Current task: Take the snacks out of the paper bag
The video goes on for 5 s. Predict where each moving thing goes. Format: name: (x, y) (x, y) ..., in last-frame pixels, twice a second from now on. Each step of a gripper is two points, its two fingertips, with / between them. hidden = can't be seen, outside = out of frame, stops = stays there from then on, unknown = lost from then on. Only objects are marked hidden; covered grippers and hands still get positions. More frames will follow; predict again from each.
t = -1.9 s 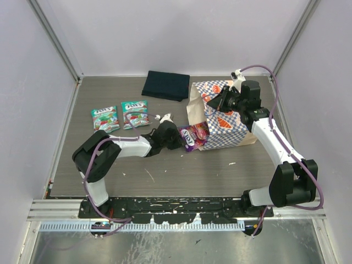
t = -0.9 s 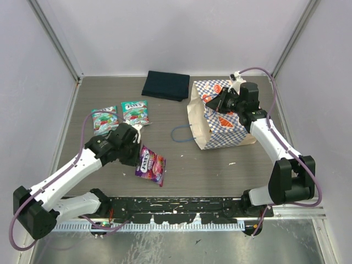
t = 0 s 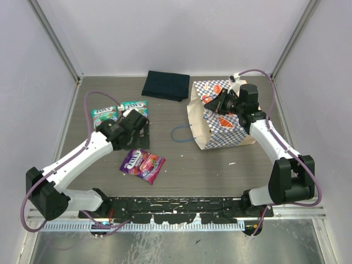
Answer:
purple Fox's candy packet: (142, 166) (142, 166) (138, 169) (133, 173) (131, 174) (130, 173) (126, 169) (119, 163) (118, 163) stops
robot's left gripper: (123, 147)/(145, 146) (148, 151)/(165, 143) (147, 163)/(164, 156) (135, 172)/(153, 167) (127, 168)/(146, 162) (126, 174)/(144, 166) (123, 172)/(139, 161) (109, 160)/(126, 152) (107, 155)/(124, 147) (113, 160)/(131, 154) (112, 162)/(129, 157)

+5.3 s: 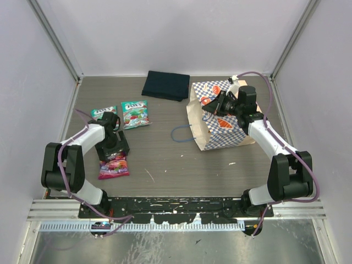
checkered paper bag: (221, 116) (221, 116) (221, 116) (213, 122) (199, 132) (202, 126) (213, 120) (218, 120) (222, 120) (234, 119) (236, 119)
orange Fox's candy packet: hidden hidden hidden hidden hidden (177, 143) (185, 138) (190, 137) (194, 138) (213, 143) (201, 139)
purple Fox's candy packet: hidden hidden hidden hidden hidden hidden (202, 129) (204, 129) (208, 128) (223, 127) (229, 128)
robot's left gripper: (109, 161)/(126, 154) (106, 158)/(123, 151) (107, 137)/(124, 130) (122, 132)/(137, 127) (118, 131)/(133, 126) (138, 142)/(152, 140) (156, 148)/(170, 146) (171, 137)/(183, 136) (180, 138)/(184, 138) (206, 147)/(206, 147) (198, 137)/(198, 137)
robot's right gripper: (203, 108)/(203, 108) (203, 108)/(203, 108) (203, 108)/(203, 108) (180, 113)/(180, 113) (146, 134)/(146, 134) (196, 106)/(196, 106) (211, 103)/(212, 103) (215, 105)/(215, 105) (218, 105)/(218, 105) (234, 95)/(234, 95) (233, 97)/(233, 97)

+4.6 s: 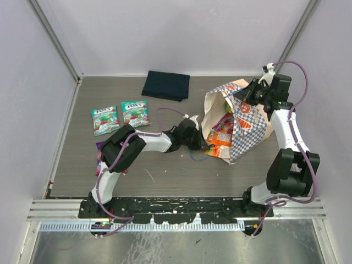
orange Fox's candy packet: (219, 145) (194, 136) (153, 144) (152, 149) (161, 154) (160, 154) (160, 154) (154, 161) (150, 167) (156, 163) (167, 155)
robot's left gripper: (207, 147)/(208, 147) (187, 130)/(187, 130) (147, 129)/(147, 129) (156, 141)/(156, 141) (169, 151)/(183, 166) (164, 149)/(182, 147) (158, 153)/(173, 145) (152, 163)/(170, 162) (141, 160)/(159, 155) (141, 167)/(156, 154) (145, 169)/(159, 156)
robot's right gripper: (234, 95)/(234, 95) (233, 97)/(233, 97) (230, 97)/(230, 97) (227, 98)/(227, 98) (226, 98)/(226, 98) (225, 99)/(225, 99) (224, 101)/(224, 101) (222, 102)/(222, 102) stops

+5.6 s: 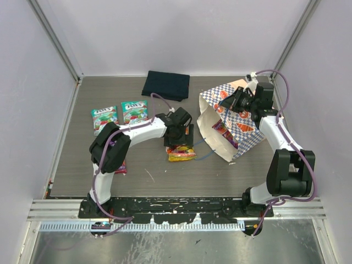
checkered paper bag: (233, 119) (233, 119) (233, 119) (233, 119) (233, 119) (229, 123) (205, 140) (207, 131) (212, 121) (207, 129) (201, 137)
orange Fox's candy packet: (180, 144) (178, 141) (175, 140) (174, 129) (171, 116) (169, 116) (164, 118) stops
purple Fox's candy packet: (228, 132) (228, 132) (228, 132) (228, 132) (228, 132) (228, 133) hidden hidden (204, 140) (200, 144) (195, 147)
robot's left gripper: (174, 147)/(191, 147) (166, 137)/(182, 140) (165, 142)/(179, 145) (165, 133)/(177, 134) (163, 122)/(175, 123) (154, 117)/(171, 121) (133, 114)/(153, 115) (122, 115)/(142, 115) (148, 131)/(165, 133) (154, 134)/(171, 137) (139, 125)/(159, 125)
robot's right gripper: (220, 103)/(220, 103) (220, 103)/(220, 103) (220, 103)/(220, 103) (220, 103)/(220, 103) (220, 104)/(220, 104) (216, 104)/(216, 104) (172, 131)/(172, 131) (212, 110)/(212, 110) (223, 106)/(223, 106) (204, 109)/(204, 109) (194, 121)/(198, 120)

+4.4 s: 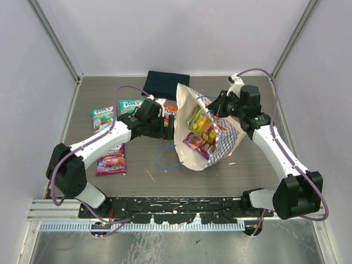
checkered paper bag: (207, 128) (202, 136) (196, 143) stops
purple Fox's candy packet: (200, 144) (196, 147) (191, 150) stops
robot's left gripper: (157, 134)/(173, 136) (134, 122)/(155, 123) (158, 141)/(175, 141) (157, 148)/(171, 149) (165, 144)/(179, 143) (166, 135)/(179, 134) (166, 125)/(180, 123) (170, 129)/(184, 125) (173, 130)/(182, 128) (173, 124)/(173, 124) (174, 122)/(175, 122)
robot's right gripper: (207, 107)/(207, 107) (196, 120)/(197, 120) (190, 120)/(204, 109) (210, 105)/(227, 106) (219, 116)/(227, 119) (216, 116)/(220, 118) (215, 116)/(219, 118) stops

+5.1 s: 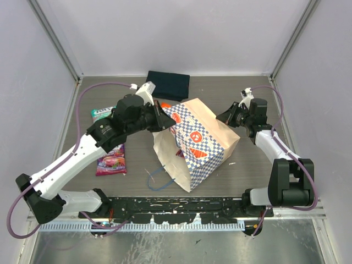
checkered paper bag: (195, 144) (199, 136) (212, 121) (215, 122) (207, 126) (225, 120) (233, 121) stops
purple Fox's candy packet: (191, 150) (193, 147) hidden hidden (201, 137) (211, 133) (219, 136) stops
robot's left gripper: (175, 122)/(175, 122) (196, 111)/(196, 111) (192, 110)/(192, 110) (203, 114)/(203, 114) (193, 114)/(193, 114) (207, 113)/(208, 113) (222, 113)/(222, 113) (195, 115)/(212, 117) (148, 124)/(166, 127) (151, 133)/(168, 136) (183, 134)/(198, 142)
robot's right gripper: (217, 117)/(217, 117) (225, 107)/(225, 107) (233, 96)/(233, 96) (248, 93)/(248, 93) (228, 98)/(228, 98) (253, 96)/(253, 96) (253, 76)/(264, 85) (239, 90)/(253, 97) (203, 109)/(217, 108) (204, 121)/(206, 121) (238, 112)/(238, 112)

